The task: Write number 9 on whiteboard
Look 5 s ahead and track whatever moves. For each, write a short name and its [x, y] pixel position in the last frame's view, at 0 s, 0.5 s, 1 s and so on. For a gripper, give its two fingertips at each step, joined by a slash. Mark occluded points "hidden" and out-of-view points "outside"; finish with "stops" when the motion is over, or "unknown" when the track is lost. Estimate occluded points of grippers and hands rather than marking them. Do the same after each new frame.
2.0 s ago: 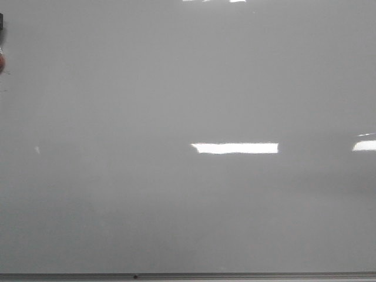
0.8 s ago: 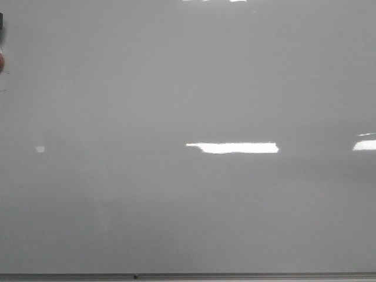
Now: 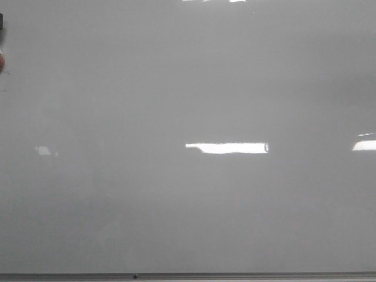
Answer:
black marker with taped red magnet: [1, 52] [1, 52] [1, 52] [1, 52] [1, 52] [1, 52] [1, 52] hidden [8, 13] [110, 61] [165, 74]
left gripper: outside outside outside outside outside outside [2, 79]/[8, 56] outside [2, 41]/[0, 31] [81, 110]/[80, 90] [121, 136]/[123, 111]

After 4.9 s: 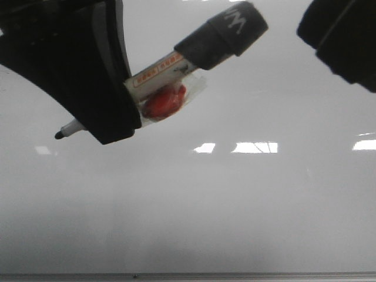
black marker with taped red magnet: [164, 74] [168, 72] [168, 72] [239, 58] [299, 33] [310, 6] [280, 11] [265, 28] [255, 40] [257, 29] [256, 72]
left gripper: [120, 136]/[122, 112] [124, 135]/[127, 109] [125, 135]/[127, 109] [57, 72]/[61, 53] [12, 31]/[18, 15] outside outside outside outside outside outside
right gripper: [335, 69]/[305, 38] [215, 77]/[203, 50] [201, 79]/[191, 53] [277, 58]/[263, 34] [340, 31]/[327, 15] [344, 11]/[337, 3] [297, 19]/[293, 8] [281, 37]/[278, 25] [270, 49]/[268, 36] [272, 40]/[269, 27] [270, 92]/[269, 74]

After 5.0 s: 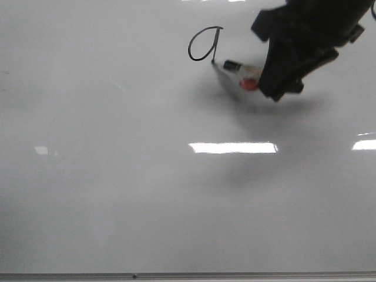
black marker with taped red magnet: [256, 75] [264, 63] [312, 57] [329, 53] [297, 46] [258, 40] hidden hidden [0, 51] hidden hidden
left gripper: outside outside [170, 55]/[187, 29] [232, 82]/[242, 52] [239, 84]/[249, 56] [203, 66]/[216, 44] outside outside [1, 70]/[3, 59] outside outside
right gripper: [270, 95]/[269, 78] [285, 83]/[283, 65] [350, 76]/[344, 44] [374, 76]/[366, 35] outside outside outside outside outside outside outside

